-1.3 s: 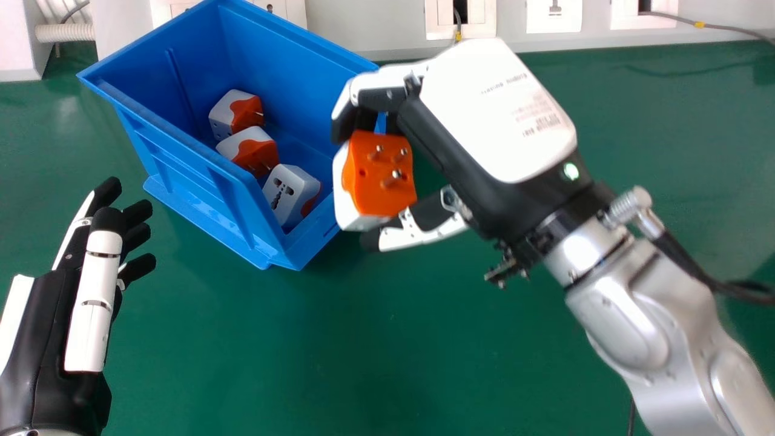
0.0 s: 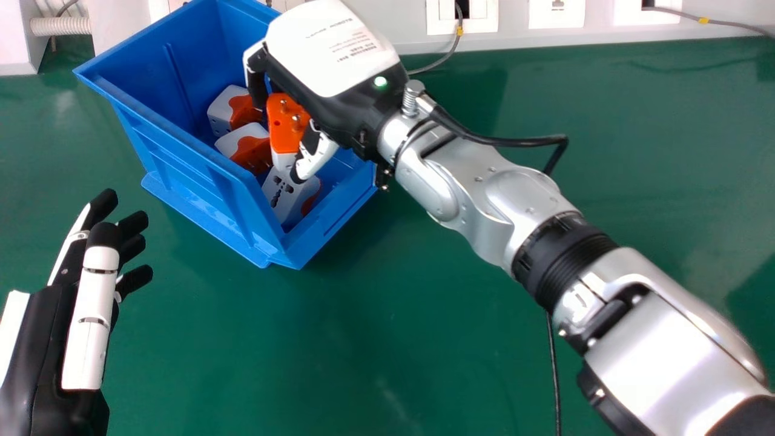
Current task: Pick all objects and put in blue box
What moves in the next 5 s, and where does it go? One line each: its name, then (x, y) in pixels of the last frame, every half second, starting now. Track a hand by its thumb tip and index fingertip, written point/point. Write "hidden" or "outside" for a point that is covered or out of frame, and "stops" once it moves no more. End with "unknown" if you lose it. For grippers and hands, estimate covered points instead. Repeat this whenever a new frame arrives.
orange and white plug adapter: (292, 131) (299, 133) (308, 140) (317, 147) (287, 147) stops
left robot hand: (105, 228)/(109, 194) (98, 242)/(107, 210) (98, 245)/(103, 211) (101, 246)/(99, 211) (105, 241)/(106, 206) (105, 237)/(108, 201) (110, 234)/(112, 199) (115, 232)/(117, 199) (118, 234)/(119, 199) (121, 238)/(121, 201) (110, 241)/(109, 199)
right robot hand: (294, 178)/(260, 108) (303, 179)/(266, 110) (309, 179)/(277, 113) (314, 177)/(287, 119) (325, 174)/(267, 63) (326, 177)/(259, 47) (341, 184)/(297, 29) (361, 192)/(346, 7) (457, 234)/(528, 69) (550, 215)/(619, 143) (616, 214)/(633, 171)

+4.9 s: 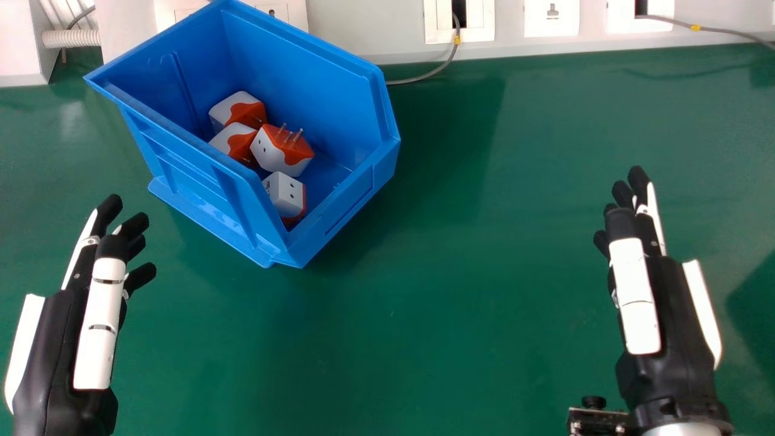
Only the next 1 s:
left robot hand: (114, 240)/(115, 199) (96, 244)/(85, 202) (99, 244)/(77, 202)
right robot hand: (618, 213)/(637, 171) (608, 217)/(619, 172) (604, 219)/(612, 173)

